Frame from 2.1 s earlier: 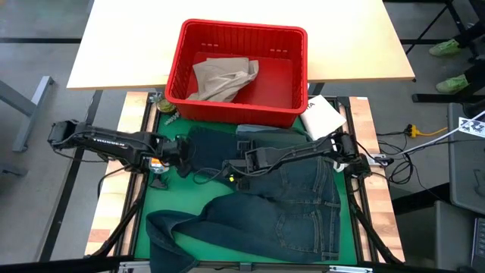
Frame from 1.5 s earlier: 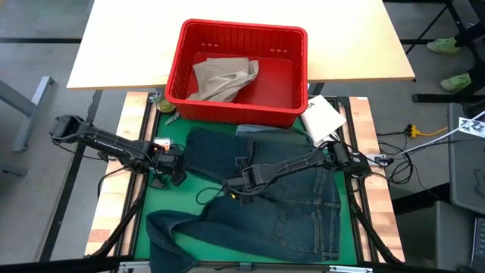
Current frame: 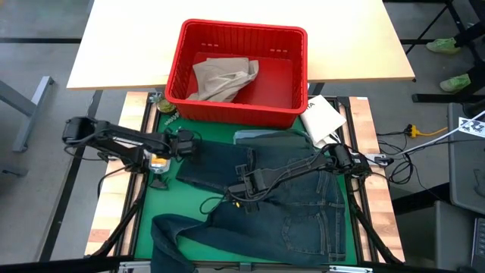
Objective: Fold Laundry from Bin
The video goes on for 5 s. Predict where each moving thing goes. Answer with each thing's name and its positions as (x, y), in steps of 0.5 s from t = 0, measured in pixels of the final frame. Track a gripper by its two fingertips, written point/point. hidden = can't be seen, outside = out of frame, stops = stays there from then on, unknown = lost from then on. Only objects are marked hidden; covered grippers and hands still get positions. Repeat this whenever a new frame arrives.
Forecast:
left gripper: (195, 152)/(192, 156) (200, 153)/(197, 156) (199, 153)/(197, 156) (199, 153)/(197, 156) (199, 154)/(197, 157) (196, 156)/(193, 160) (192, 160)/(189, 163) (190, 162)/(187, 166) (191, 159)/(188, 163) (190, 155)/(188, 159) (187, 157)/(183, 162)
right gripper: (244, 207)/(239, 194) (236, 205)/(231, 191) (214, 199)/(210, 184) (202, 194)/(199, 180) (203, 192)/(201, 178) (204, 193)/(202, 181) (204, 195)/(202, 185) (205, 195)/(203, 188) (204, 194)/(202, 189) (201, 193)/(200, 188) (198, 193)/(196, 189)

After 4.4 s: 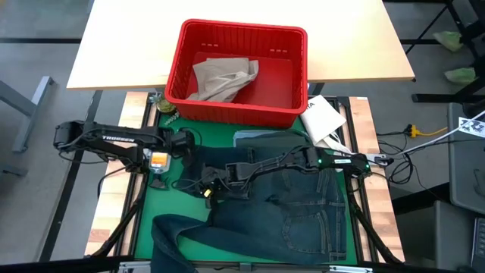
left gripper: (191, 155)/(189, 159) (186, 155)/(184, 159) (187, 162)/(180, 171) (190, 170)/(181, 182) (191, 178)/(182, 191) (187, 182)/(182, 188) (186, 182)/(183, 186) (184, 179)/(181, 183) (187, 169)/(184, 173) (190, 159)/(188, 163) (189, 158)/(187, 162)
right gripper: (202, 193)/(201, 188) (198, 193)/(196, 189) (198, 193)/(196, 189) (198, 194)/(197, 189) (200, 195)/(198, 189) (208, 198)/(204, 187) (220, 206)/(216, 193) (219, 200)/(214, 188) (220, 183)/(218, 172) (224, 176)/(223, 166) (221, 173)/(220, 163)

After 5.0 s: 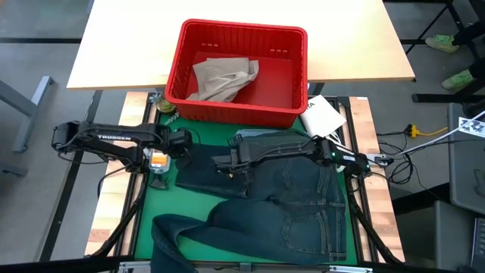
dark blue jeans: (258, 206) (258, 206) (258, 206) (258, 206) (258, 206) (258, 206) (253, 203) (248, 200) (252, 201) (257, 206) (258, 207)
left gripper: (189, 158)/(187, 162) (189, 157)/(187, 161) (188, 160)/(185, 165) (189, 161)/(186, 165) (192, 162)/(189, 167) (191, 164)/(188, 167) (178, 155)/(176, 159) (171, 141)/(169, 145) (189, 137)/(187, 141) (230, 143)/(227, 147) (262, 155)/(260, 158)
right gripper: (221, 173)/(220, 163) (233, 187)/(230, 174) (264, 179)/(261, 166) (288, 177)/(284, 163) (292, 183)/(288, 169) (289, 182)/(285, 168) (288, 182)/(285, 168) (288, 182)/(284, 168) (290, 178)/(287, 164) (298, 168)/(295, 154) (304, 165)/(301, 151)

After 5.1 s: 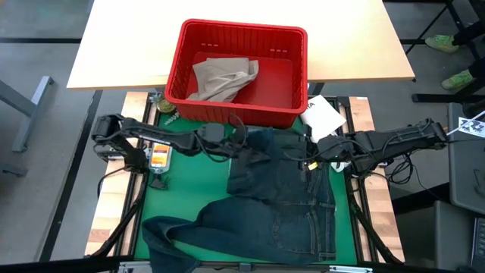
left gripper: (268, 157)/(267, 160) (288, 172)/(286, 175) (303, 181)/(302, 184) (305, 179)/(303, 183) (306, 175)/(303, 184) (308, 165)/(305, 178) (296, 160)/(291, 175) (274, 162)/(265, 176) (268, 194)/(258, 206) (268, 200)/(258, 212) (264, 204)/(257, 214)
right gripper: (305, 165)/(302, 150) (312, 158)/(309, 144) (314, 157)/(311, 143) (314, 157)/(311, 143) (314, 157)/(311, 143) (315, 159)/(311, 144) (318, 171)/(313, 157) (321, 190)/(317, 176) (333, 175)/(328, 163) (334, 178)/(330, 167) (330, 180)/(327, 173)

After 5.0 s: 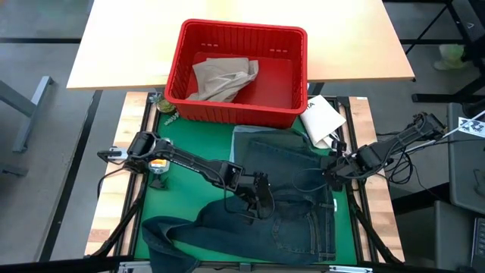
left gripper: (264, 204)/(257, 214) (265, 204)/(258, 214) (265, 204)/(258, 214) (267, 202)/(258, 213) (260, 197)/(253, 209) (256, 199)/(249, 210) (252, 202)/(246, 212) (256, 200)/(249, 212) (258, 203)/(251, 216) stops
right gripper: (330, 180)/(327, 173) (331, 176)/(329, 171) (331, 175)/(329, 171) (336, 180)/(331, 168) (318, 192)/(313, 179) (309, 200)/(303, 187) (299, 208)/(293, 196) stops

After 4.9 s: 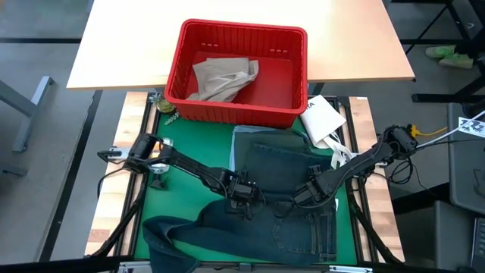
left gripper: (255, 206)/(248, 218) (254, 199)/(246, 212) (262, 165)/(257, 178) (262, 160)/(256, 172) (259, 165)/(253, 177) (256, 179)/(250, 192) (260, 196)/(254, 209) (242, 196)/(234, 208) (216, 220)/(204, 230) (189, 251)/(174, 259) (194, 264)/(179, 270)
right gripper: (299, 209)/(293, 196) (306, 201)/(300, 189) (313, 180)/(308, 167) (312, 176)/(307, 163) (311, 177)/(307, 164) (314, 188)/(309, 175) (314, 208)/(308, 194) (311, 216)/(305, 202) (306, 223)/(299, 209) (299, 230)/(293, 216) (299, 230)/(293, 216)

